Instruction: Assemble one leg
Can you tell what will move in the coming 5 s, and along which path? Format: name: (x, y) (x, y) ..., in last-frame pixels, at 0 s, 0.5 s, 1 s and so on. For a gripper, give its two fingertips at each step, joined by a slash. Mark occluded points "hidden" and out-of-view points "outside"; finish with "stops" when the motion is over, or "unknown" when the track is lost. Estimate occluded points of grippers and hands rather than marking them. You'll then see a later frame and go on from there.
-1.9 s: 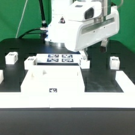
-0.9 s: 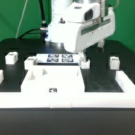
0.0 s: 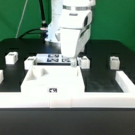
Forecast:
white square tabletop: (54, 80) (54, 80) (54, 80) (54, 81) (53, 81) (61, 81) (81, 82) (89, 82) (93, 82) stops
gripper: (75, 66)/(80, 58) (63, 68)/(63, 62) (59, 75)/(59, 68) (64, 74)/(65, 68) (64, 71)/(64, 71) (64, 71)/(65, 71) (84, 72)/(84, 72) (98, 74)/(98, 73) (98, 75)/(97, 72) (98, 78)/(96, 70) (98, 71)/(97, 64)

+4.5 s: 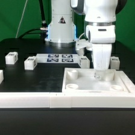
white table leg: (115, 63) (115, 63) (115, 63) (115, 63) (115, 63) (115, 63) (115, 63) (115, 63) (115, 63) (115, 62) (114, 58)
gripper: (98, 78)/(96, 70) (98, 71)/(97, 64) (100, 63)/(101, 57) (95, 63)/(106, 58) (105, 60)/(123, 58) (107, 59)/(126, 58) (106, 57)/(124, 57) (105, 54)/(122, 54) (105, 58)/(123, 58) (106, 61)/(120, 62) (109, 61)/(117, 62)

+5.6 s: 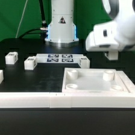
white table leg: (113, 54) (113, 52) (113, 50) (111, 49) (111, 50) (117, 54) (121, 57) (124, 62) (122, 70) (121, 74) (122, 75)
gripper: (108, 52)/(116, 52) (106, 44)/(114, 44) (108, 50)/(117, 50) (106, 46)/(115, 46) (104, 46)/(113, 45) (110, 50)/(120, 49) (114, 52)/(124, 51) (118, 58)/(128, 56) (114, 66)/(124, 65) (113, 71)/(123, 70) (114, 72)/(125, 71)

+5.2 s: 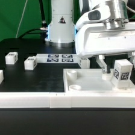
gripper: (111, 72)/(128, 70) (108, 73)/(131, 70) (115, 66)/outside (113, 67)/outside (111, 68)/(134, 62) (114, 68)/(131, 63) (116, 67)/(127, 64) (116, 65)/(129, 65) (119, 64)/(131, 67) (117, 64)/(134, 68) (111, 67)/outside

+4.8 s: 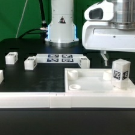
gripper: (112, 65)/outside (110, 70)/outside (109, 72)/(131, 65) (115, 70)/(125, 67) (115, 70)/(127, 69) (113, 68)/(125, 70) (116, 67)/(124, 70) (114, 66)/(128, 72) (110, 69)/outside (111, 71)/outside (116, 71)/(133, 70)

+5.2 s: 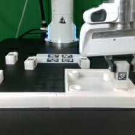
gripper: (116, 71)/(129, 71) (114, 71)/(126, 72) (115, 70)/(123, 74) (120, 69)/(122, 74) (116, 68)/(128, 76) (114, 69)/outside (110, 71)/outside (116, 71)/(129, 71) (116, 71)/(128, 71) (116, 70)/(126, 73) (119, 70)/(124, 74)

